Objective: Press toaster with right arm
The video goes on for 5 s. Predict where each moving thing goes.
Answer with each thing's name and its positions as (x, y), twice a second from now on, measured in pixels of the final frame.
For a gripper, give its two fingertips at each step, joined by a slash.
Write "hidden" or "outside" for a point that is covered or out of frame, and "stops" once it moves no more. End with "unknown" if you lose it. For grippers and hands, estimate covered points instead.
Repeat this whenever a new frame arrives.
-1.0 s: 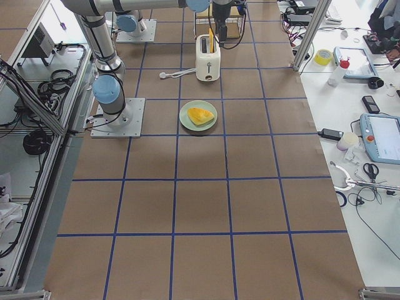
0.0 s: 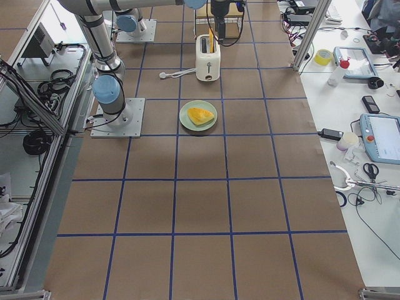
black robot gripper: (220, 41)/(222, 41) (217, 45)/(219, 45) (214, 48)/(217, 48) (211, 52)/(214, 52) (210, 58)/(213, 58) (210, 64)/(212, 64) (209, 67)/(211, 67) stops

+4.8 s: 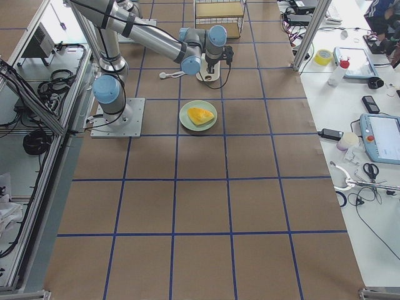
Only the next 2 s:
black robot gripper: (209, 73)/(211, 73) (210, 64)/(212, 64) (211, 55)/(214, 55) (212, 48)/(214, 48) (212, 46)/(214, 46)

